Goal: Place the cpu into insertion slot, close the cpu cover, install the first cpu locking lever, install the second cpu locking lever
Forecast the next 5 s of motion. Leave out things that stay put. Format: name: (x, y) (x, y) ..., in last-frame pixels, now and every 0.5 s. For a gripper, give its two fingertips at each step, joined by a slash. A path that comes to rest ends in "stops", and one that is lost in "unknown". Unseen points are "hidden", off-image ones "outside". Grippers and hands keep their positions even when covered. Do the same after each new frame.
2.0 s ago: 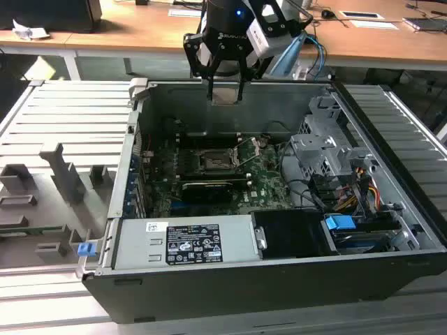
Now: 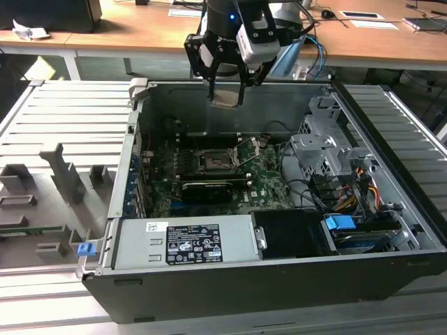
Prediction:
square silver CPU: (225, 99) (225, 100) (225, 102) (225, 104) (225, 106) (225, 108) (225, 110) (225, 111) stops
gripper: (237, 105)/(213, 101) (238, 106)/(213, 102) (238, 108)/(214, 103) (238, 111)/(215, 105) (238, 113)/(215, 107) (238, 115)/(215, 108) (237, 117)/(215, 110) (237, 118)/(215, 111) (237, 119)/(216, 111) stops

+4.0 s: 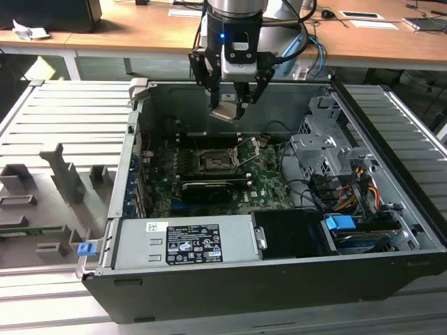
square silver CPU: (225, 112) (225, 113) (225, 114) (225, 115) (225, 116) (225, 118) (225, 120) (225, 121) stops
gripper: (237, 119)/(216, 111) (237, 121)/(216, 113) (237, 123)/(216, 114) (237, 123)/(216, 115) (237, 124)/(216, 116) (237, 125)/(216, 116) (237, 128)/(218, 118) (236, 130)/(219, 119) stops

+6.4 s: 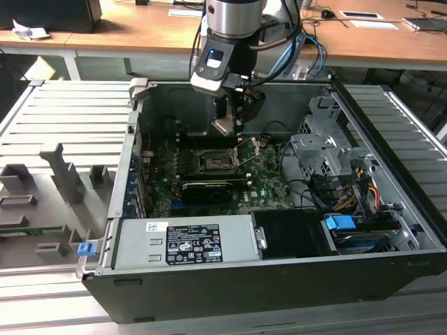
square silver CPU: (226, 125) (226, 128) (225, 131) (224, 134) (223, 137) (223, 140) (223, 144) (222, 148) (221, 150) (220, 152) (218, 154)
gripper: (236, 135)/(222, 122) (236, 136)/(223, 123) (234, 140)/(224, 125) (232, 143)/(222, 129) (230, 148)/(223, 133) (229, 153)/(224, 137) (227, 158)/(224, 142) (226, 160)/(223, 145) (224, 162)/(221, 147) (222, 162)/(219, 147) (220, 164)/(218, 149)

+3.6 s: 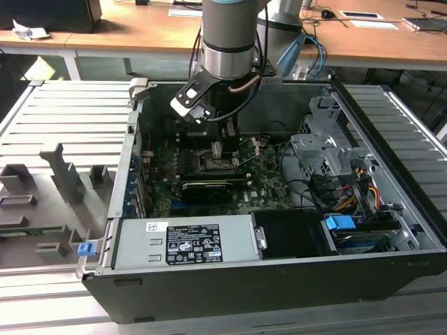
square silver CPU: (222, 149) (221, 151) (219, 152) (218, 154) (216, 156) (216, 158) stops
gripper: (226, 161)/(223, 146) (223, 162)/(220, 147) (222, 162)/(219, 147) (220, 164)/(218, 150) (217, 167)/(216, 153) stops

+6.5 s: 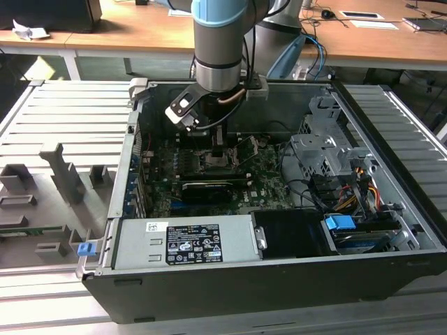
gripper: (217, 158)/(217, 158) (217, 157)/(217, 157) (219, 157)/(219, 157) (220, 155)/(220, 155) (221, 151)/(221, 150) (221, 145)/(221, 145) (223, 145)/(223, 145) (230, 145)/(230, 145) (231, 143)/(231, 143) (235, 142)/(235, 142) (247, 142)/(247, 142)

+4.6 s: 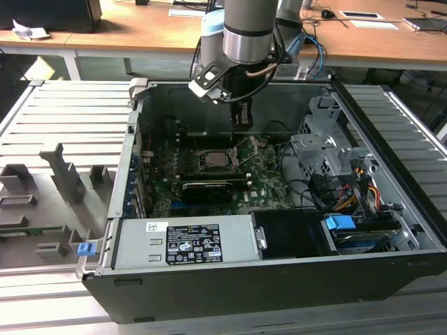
metal CPU socket cover: (245, 151) (245, 151) (245, 151) (245, 151) (245, 151) (244, 151) (242, 150) (240, 149) (238, 149) stops
gripper: (237, 142)/(237, 142) (249, 142)/(249, 142) (257, 143)/(257, 143) (262, 144)/(262, 144) (266, 145)/(266, 144) (265, 148)/(265, 148) (258, 148)/(258, 148) (254, 149)/(254, 148) (251, 149)/(251, 148) (248, 149)/(248, 149) (244, 149)/(244, 149)

